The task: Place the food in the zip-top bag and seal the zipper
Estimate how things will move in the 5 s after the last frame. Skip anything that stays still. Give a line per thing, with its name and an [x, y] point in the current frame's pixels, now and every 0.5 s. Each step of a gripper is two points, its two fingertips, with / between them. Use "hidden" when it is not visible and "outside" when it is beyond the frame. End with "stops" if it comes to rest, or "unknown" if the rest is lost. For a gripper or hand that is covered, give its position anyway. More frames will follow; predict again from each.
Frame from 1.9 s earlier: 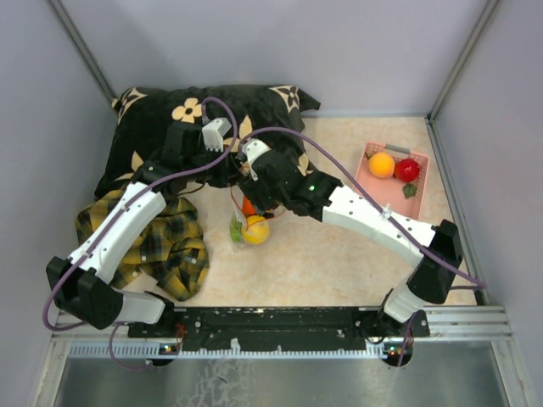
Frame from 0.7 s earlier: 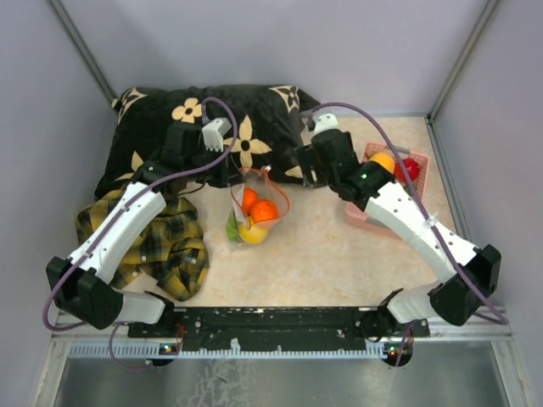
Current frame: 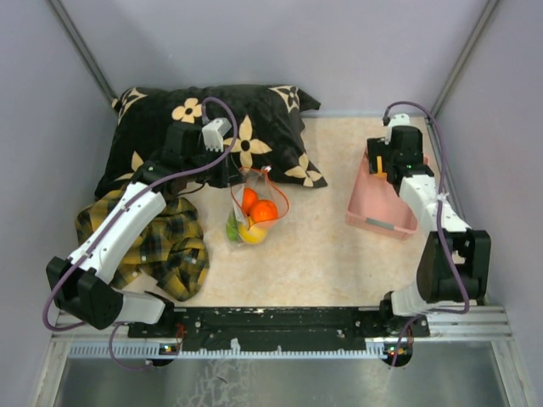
yellow-orange peach with leaf: [381, 165] [381, 165] [380, 167] [378, 169] [377, 167] [347, 170] [293, 182] [259, 187] [260, 198] [263, 203] [264, 200]
robot's right gripper: [377, 162]/[408, 159] [368, 174]/[393, 162] [367, 174]/[389, 161] [366, 176]/[386, 165] [367, 170]/[390, 163] [338, 167]/[363, 157] [282, 191]/[303, 171] [246, 201]/[262, 178] [239, 215]/[256, 197] [243, 206]/[263, 192] [241, 203]/[262, 189]

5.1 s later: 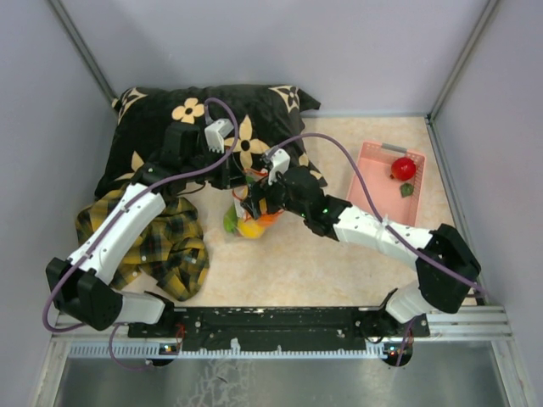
yellow-orange peach with leaf: [264, 200] [267, 198] [271, 196] [271, 199] [272, 199] [275, 204] [278, 209] [277, 207] [276, 207] stops
yellow lemon: [251, 226] [255, 226] [262, 228] [259, 229] [260, 229] [257, 232] stops
green leafy food piece: [231, 220] [234, 223] [242, 228] [237, 227] [240, 230] [237, 229] stops
robot's right gripper: [242, 202]/[263, 189] [243, 199]/[268, 185] [249, 191]/[275, 176] [245, 194]/[271, 178] [243, 190]/[268, 174] [242, 190]/[266, 172] [243, 188]/[267, 169] [286, 182]/[307, 172] [300, 212]/[312, 208] [288, 211]/[299, 207] [288, 210]/[289, 210]

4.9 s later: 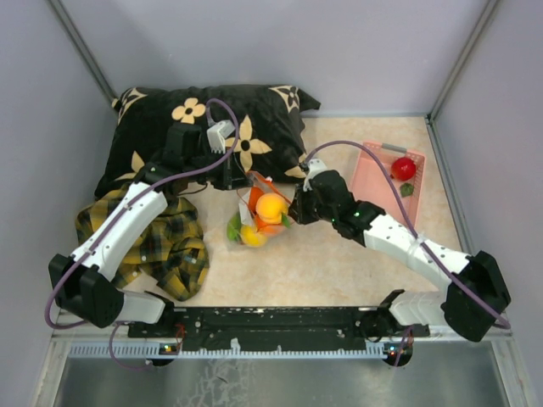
clear zip-top bag with red zipper: [259, 211] [268, 200] [267, 203] [265, 206] [263, 207] [260, 207] [255, 209] stops
yellow-orange peach with leaf: [271, 208] [267, 192] [273, 203] [277, 209] [276, 209] [270, 213] [265, 217] stops
orange: [268, 223] [274, 212] [265, 206] [260, 204] [258, 205] [254, 205] stops
orange: [256, 199] [274, 196] [270, 193] [264, 192] [261, 192] [256, 191] stops
yellow lemon: [254, 234] [278, 231] [275, 231] [269, 232] [265, 233] [257, 234] [248, 234] stops
green leafy food piece: [234, 229] hidden [255, 238] [254, 239] [250, 239] [240, 235] [230, 230] stops
robot's left gripper: [253, 183]/[253, 183] [249, 183]/[249, 183] [243, 181]/[243, 181] stops
robot's right gripper: [288, 211]/[289, 210] [285, 183]/[286, 183] [296, 193]/[296, 193] [293, 194]/[294, 194] [285, 192]/[296, 187] [300, 170]/[324, 160] [357, 167]/[386, 168] [385, 162]/[413, 168] [392, 170]/[416, 179] [391, 165]/[413, 178] [388, 164]/[408, 174]

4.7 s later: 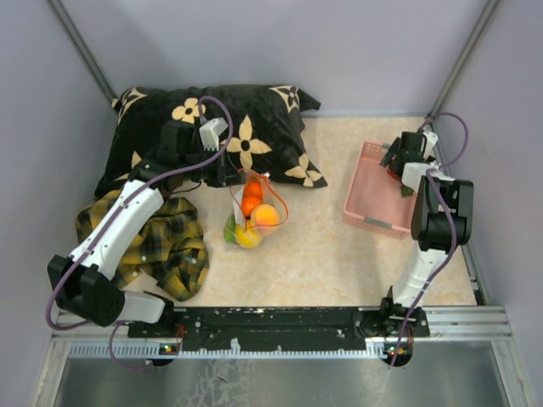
red apple: [399, 169] [396, 171] [382, 167] [351, 170] [302, 182] [264, 190] [256, 196] [256, 200] [257, 198] stops
robot's right gripper: [390, 164]/[411, 176] [387, 169]/[408, 179] [374, 161]/[398, 168] [338, 167]/[364, 165] [292, 192]/[314, 179] [255, 204]/[270, 180] [252, 214]/[259, 187] [255, 213]/[263, 183] [255, 211]/[266, 179] [272, 200]/[286, 179] [275, 199]/[282, 190]

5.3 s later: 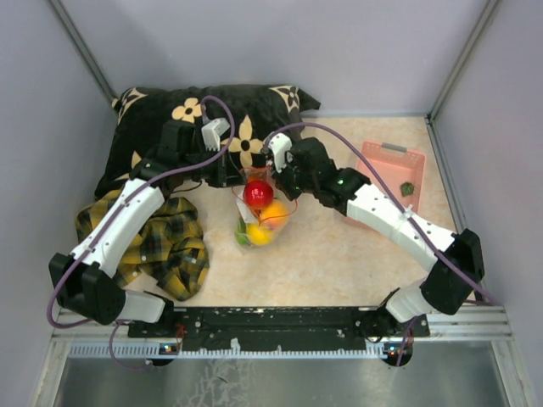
clear zip-top bag with red zipper: [262, 208] [265, 209] [267, 211] [267, 212] [266, 212] [265, 214] [264, 214] [263, 212] [263, 212] [265, 215] [267, 218]
yellow-orange peach with leaf: [273, 214] [274, 217] [275, 221] [274, 223] [272, 224] [267, 229] [263, 231] [259, 229] [257, 227] [259, 229] [260, 231]
red apple: [258, 194] [258, 195] [258, 197] [257, 197] [258, 198] [263, 199] [268, 199] [269, 199] [270, 200] [273, 202] [277, 204]
orange: hidden hidden hidden hidden hidden hidden [261, 213] [262, 212] [264, 211] [271, 218] [278, 225]
orange: [256, 186] [266, 190] [277, 195] [278, 196] [279, 197] [282, 204] [284, 210] [285, 210] [287, 211] [292, 218] [297, 224]
yellow lemon: [260, 232] [261, 235] [262, 237] [261, 238] [259, 238] [249, 235] [242, 231] [241, 226] [240, 222] [244, 229] [249, 235]
green leafy food piece: [242, 232] [245, 234] [247, 236] [246, 236] [245, 235] [238, 230] [232, 226] hidden hidden hidden hidden
robot's left gripper: [247, 182]/[247, 182] [231, 174]/[237, 175] [255, 218]/[262, 219] [237, 218]/[248, 217] [243, 216]/[250, 216] [247, 200]/[247, 200] [246, 204]/[246, 204] [244, 200]/[244, 200] [246, 199]/[246, 199] [241, 187]/[241, 187] [231, 201]/[232, 201]
robot's right gripper: [276, 185]/[276, 185] [285, 193]/[285, 193] [286, 194]/[286, 194] [284, 195]/[284, 195] [283, 197]/[284, 197] [298, 189]/[299, 188] [305, 183]/[317, 174] [311, 211]/[317, 193] [299, 220]/[299, 198] [291, 205]/[291, 204] [297, 206]/[297, 205]

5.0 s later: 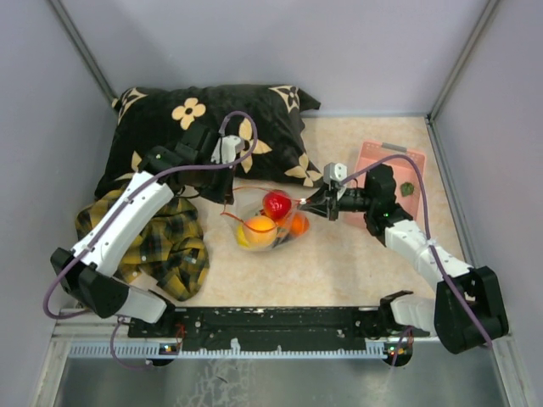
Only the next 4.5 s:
yellow-orange peach with leaf: [260, 231] [263, 230] [270, 232] [275, 232] [277, 231] [270, 226] [259, 218] [254, 211] stops
red apple: [277, 204] [279, 203] [281, 201] [282, 199] [283, 198] [283, 198] [285, 204] [287, 213] stops
orange: [297, 224] [297, 220] [296, 213] [295, 209] [294, 208] [295, 210] [294, 222] [294, 233] stops
yellow lemon: [249, 235] [251, 237] [259, 242] [262, 243] [264, 243] [258, 238] [249, 233] [243, 228] [245, 227] [246, 224]
robot's left gripper: [232, 201]/[232, 201] [219, 192]/[235, 196] [209, 216]/[227, 221] [230, 227]/[243, 234] [242, 234]/[255, 245] [246, 232]/[248, 234] [231, 211]/[231, 211] [219, 199]/[219, 199] [226, 202]/[226, 202] [220, 197]/[220, 197]
robot's right gripper: [297, 206]/[297, 205] [298, 202]/[298, 201] [299, 199]/[299, 199] [298, 193]/[298, 193] [297, 191]/[297, 191] [298, 192]/[298, 192] [305, 200]/[305, 200] [306, 212]/[306, 212] [303, 214]/[305, 206] [303, 211]/[303, 211]

